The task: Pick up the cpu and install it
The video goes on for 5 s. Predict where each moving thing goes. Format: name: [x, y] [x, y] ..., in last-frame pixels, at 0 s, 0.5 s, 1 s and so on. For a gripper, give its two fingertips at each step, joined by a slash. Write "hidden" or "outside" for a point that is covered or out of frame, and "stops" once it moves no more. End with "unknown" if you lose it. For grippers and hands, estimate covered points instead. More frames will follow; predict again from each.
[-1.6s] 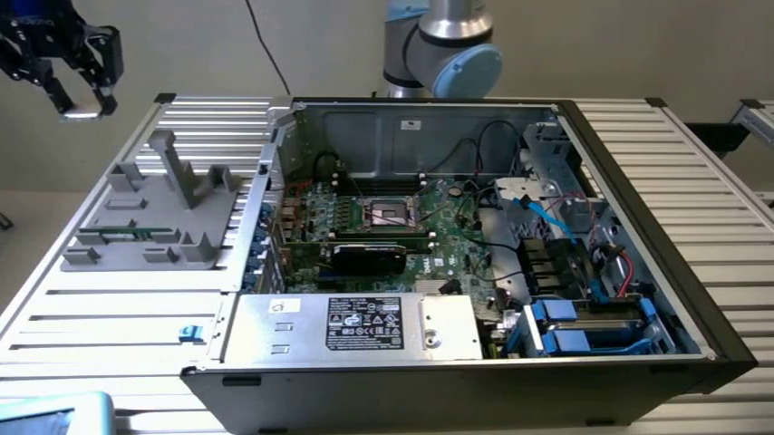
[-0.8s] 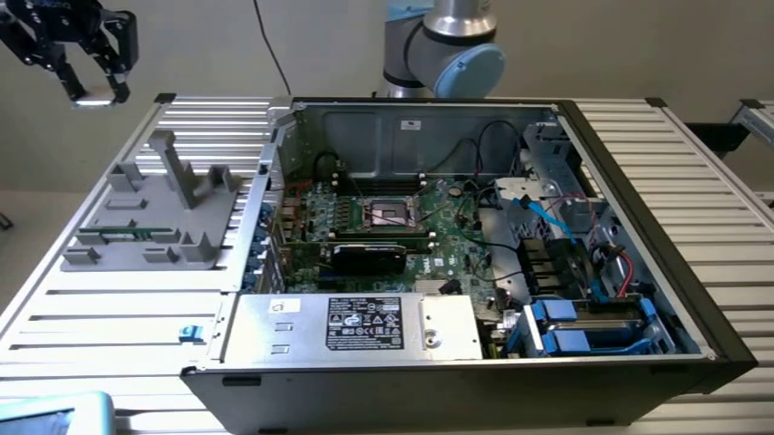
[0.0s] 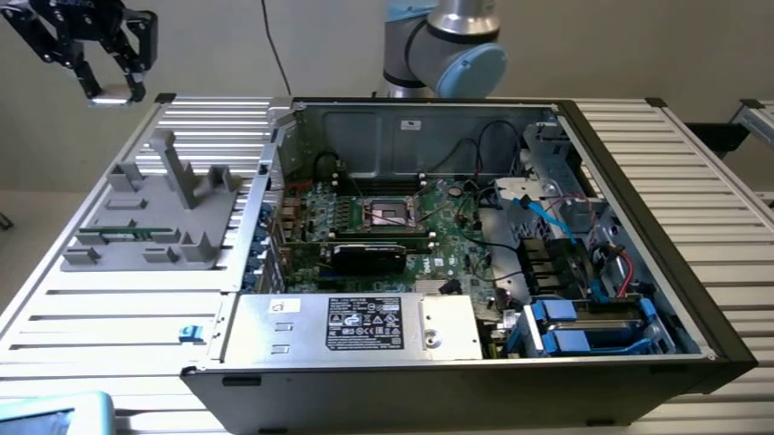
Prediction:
square silver CPU chip: [112, 94] [131, 94] [150, 94] [169, 93] [187, 93] [204, 93] [220, 93] [237, 93] [254, 93] [271, 92] [288, 92]
gripper: [138, 97]/[98, 94] [154, 95]/[114, 92] [173, 95]/[133, 92] [191, 95]/[152, 92] [210, 95]/[171, 92] [227, 95]/[188, 92] [242, 95]/[204, 93] [257, 95]/[219, 93] [273, 95]/[235, 94] [290, 95]/[253, 94] [308, 95]/[271, 94]

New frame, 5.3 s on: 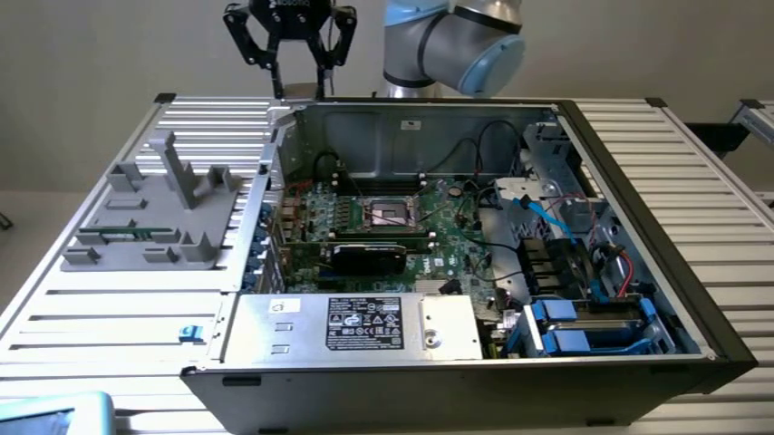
square silver CPU chip: [300, 92] [318, 92] [337, 92] [356, 93] [369, 93] [381, 93] stops
gripper: [319, 95]/[282, 95] [338, 95]/[301, 95] [356, 95]/[320, 95] [373, 95]/[337, 95] [388, 95]/[352, 95] [398, 95]/[362, 95] stops

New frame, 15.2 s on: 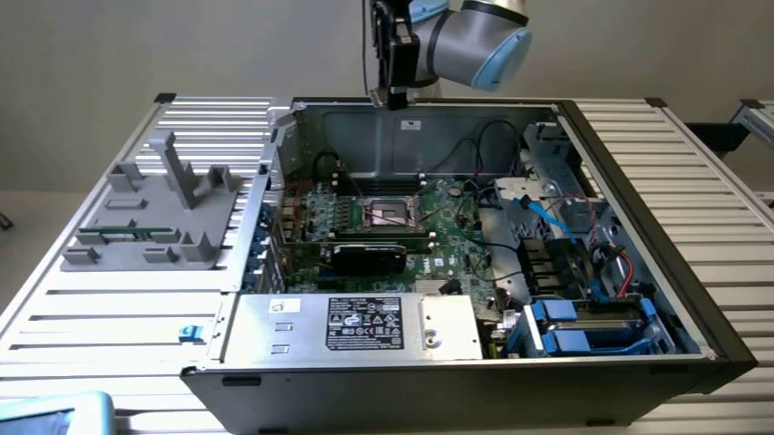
square silver CPU chip: [392, 94] [392, 95] [392, 95] [392, 95] [392, 97] [392, 99] [392, 100] [392, 104] [393, 111] [394, 118] [394, 125]
gripper: [396, 107]/[388, 88] [395, 107]/[390, 88] [394, 107]/[391, 88] [394, 107]/[391, 87] [394, 107]/[391, 87] [394, 107]/[391, 87] [394, 110]/[391, 90] [394, 115]/[391, 95] [394, 122]/[391, 102] [393, 128]/[391, 108] [393, 135]/[391, 114]

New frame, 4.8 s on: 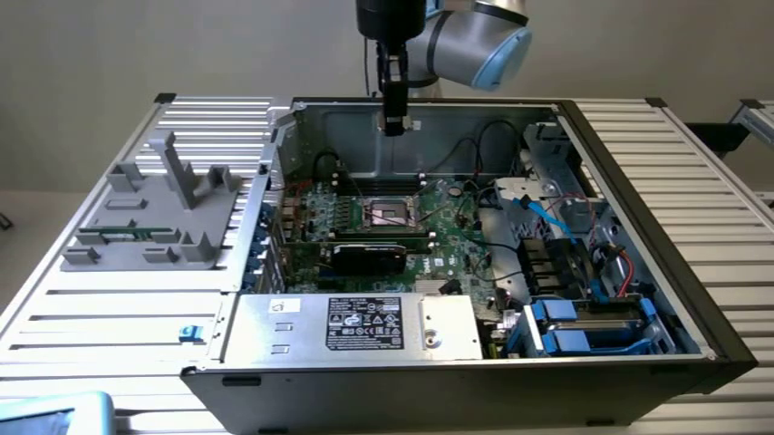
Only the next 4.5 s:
square silver CPU chip: [394, 122] [394, 129] [393, 135] [393, 141] [392, 147] [392, 153] [391, 159] [391, 165] [391, 171] [391, 175]
gripper: [393, 132]/[391, 112] [393, 139]/[391, 118] [393, 145]/[391, 125] [393, 152]/[391, 131] [392, 158]/[391, 137] [392, 164]/[390, 143] [392, 170]/[390, 148] [391, 176]/[390, 154] [391, 182]/[390, 160] [391, 187]/[390, 165]

